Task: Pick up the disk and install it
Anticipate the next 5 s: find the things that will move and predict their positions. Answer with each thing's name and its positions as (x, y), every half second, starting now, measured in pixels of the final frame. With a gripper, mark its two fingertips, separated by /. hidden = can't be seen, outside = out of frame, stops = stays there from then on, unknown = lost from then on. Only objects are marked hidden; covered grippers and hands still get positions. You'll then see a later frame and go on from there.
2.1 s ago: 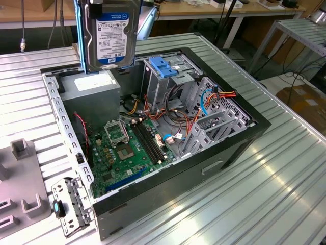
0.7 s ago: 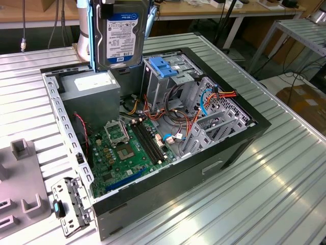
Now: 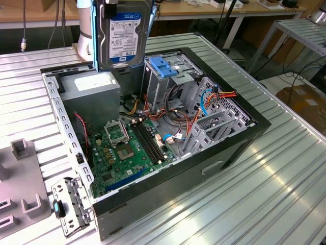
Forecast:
hard disk in blue caddy: (122, 31) (124, 31) (125, 31) (127, 31) (128, 32) (129, 32) (130, 32) (131, 33) (132, 34) stops
gripper: (107, 12)/(113, 19) (108, 11)/(115, 19) (110, 11)/(116, 19) (112, 11)/(118, 19) (114, 12)/(120, 19) (114, 13)/(121, 20) (115, 13)/(121, 21) (116, 14)/(122, 21) (116, 15)/(123, 22) stops

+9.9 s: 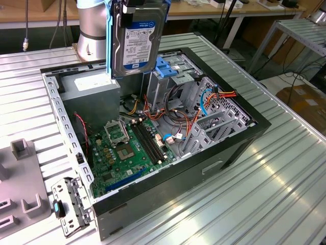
hard disk in blue caddy: (137, 39) (137, 39) (137, 39) (138, 39) (138, 40) (139, 40) (140, 42) (142, 44) (143, 45) (144, 46) (146, 48)
gripper: (122, 20)/(128, 27) (122, 20)/(129, 28) (123, 20)/(129, 28) (123, 21)/(129, 28) (123, 21)/(130, 29) (124, 22)/(130, 29) (125, 23)/(132, 31) (127, 25)/(134, 33) (128, 27)/(135, 35) (129, 28)/(136, 36) (130, 29)/(137, 37)

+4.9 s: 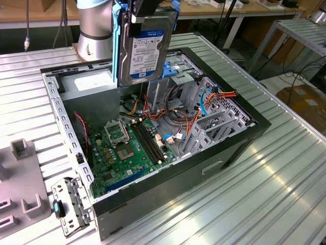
hard disk in blue caddy: (145, 47) (150, 51) (155, 56) (161, 61) (166, 65) (175, 67) (184, 68) (192, 73) (199, 74) (205, 76) (209, 81)
gripper: (130, 29)/(137, 37) (131, 30)/(138, 38) (134, 34)/(142, 42) (143, 45)/(151, 55) (152, 50)/(161, 60) (167, 49)/(176, 59) (174, 52)/(182, 61) (180, 56)/(189, 66) (188, 57)/(197, 66) (195, 60)/(204, 69) (202, 65)/(211, 75)

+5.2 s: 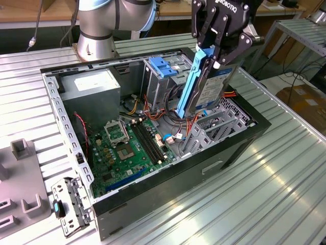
hard disk in blue caddy: (211, 83) (214, 86) (221, 86) (226, 86) (229, 89) (230, 91) (230, 92) (230, 93) (230, 94) stops
gripper: (203, 67)/(212, 76) (207, 70)/(217, 79) (216, 70)/(225, 79) (221, 69)/(230, 78) (224, 74)/(233, 83) (224, 75)/(233, 84) (224, 76)/(233, 85) (224, 78)/(233, 87) stops

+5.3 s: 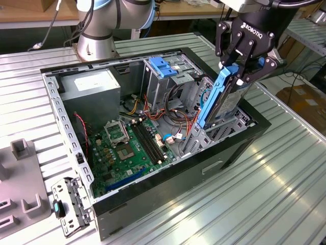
hard disk in blue caddy: (229, 96) (229, 98) (227, 100) (226, 102) (225, 105) (223, 107) (222, 110) (221, 112) (220, 114) (219, 116) (218, 118)
gripper: (224, 81)/(233, 89) (223, 83)/(232, 91) (222, 84)/(231, 93) (221, 86)/(230, 95) (219, 89)/(228, 98) (218, 91)/(227, 100) (217, 94)/(226, 102) (216, 96)/(224, 105) (215, 98)/(223, 107) (214, 100)/(222, 109) (212, 103)/(220, 111)

